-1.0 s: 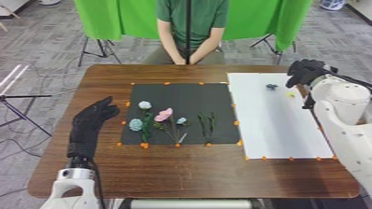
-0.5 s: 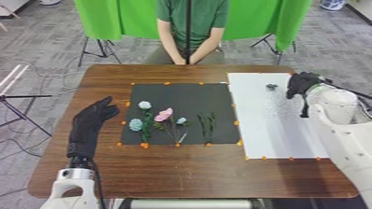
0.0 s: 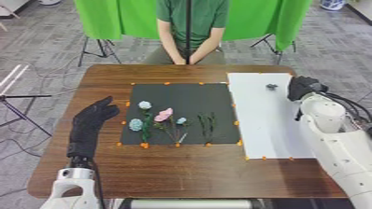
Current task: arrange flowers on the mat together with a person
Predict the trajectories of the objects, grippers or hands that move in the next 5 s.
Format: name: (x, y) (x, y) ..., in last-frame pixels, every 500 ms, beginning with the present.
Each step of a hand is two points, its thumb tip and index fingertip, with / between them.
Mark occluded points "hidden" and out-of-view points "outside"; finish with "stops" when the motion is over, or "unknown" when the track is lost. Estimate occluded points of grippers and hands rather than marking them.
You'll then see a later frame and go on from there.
yellow flower: hidden hidden hidden (208, 94) (201, 102) (199, 107) (197, 109) hidden hidden (206, 109) (206, 108)
right robot hand: (291, 99)/(289, 94) (284, 84)/(281, 81) (237, 80)/(234, 76) (209, 95)/(207, 90) (203, 103)/(202, 98) (203, 107)/(201, 101) (199, 110)/(196, 105) (195, 111)/(194, 106) (196, 109)/(203, 103) (197, 101)/(204, 95) (249, 53)/(251, 37)
human hand on the left: (186, 62)/(185, 66) (186, 62)/(185, 66) (186, 62)/(185, 66) (186, 62)/(185, 66) (186, 62)/(185, 66) (186, 62)/(185, 66) (186, 62)/(185, 66) (186, 62)/(185, 66) (186, 62)/(185, 66) (186, 62)/(185, 66) (193, 53)/(194, 61)

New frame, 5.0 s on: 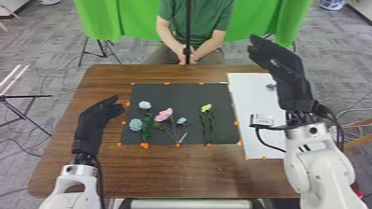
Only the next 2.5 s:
dark blue flower: (271, 87) hidden hidden hidden (219, 124) (219, 124)
right robot hand: (249, 53)/(251, 37) (262, 96)/(269, 86) (260, 100)/(266, 90) (259, 102)/(263, 92) (257, 103)/(262, 95) (257, 103)/(261, 95)
human hand on the left: (193, 53)/(194, 61) (247, 54)/(253, 59) (256, 96)/(262, 96) (223, 117)/(229, 118) (223, 107)/(229, 110) (219, 41)/(224, 47)

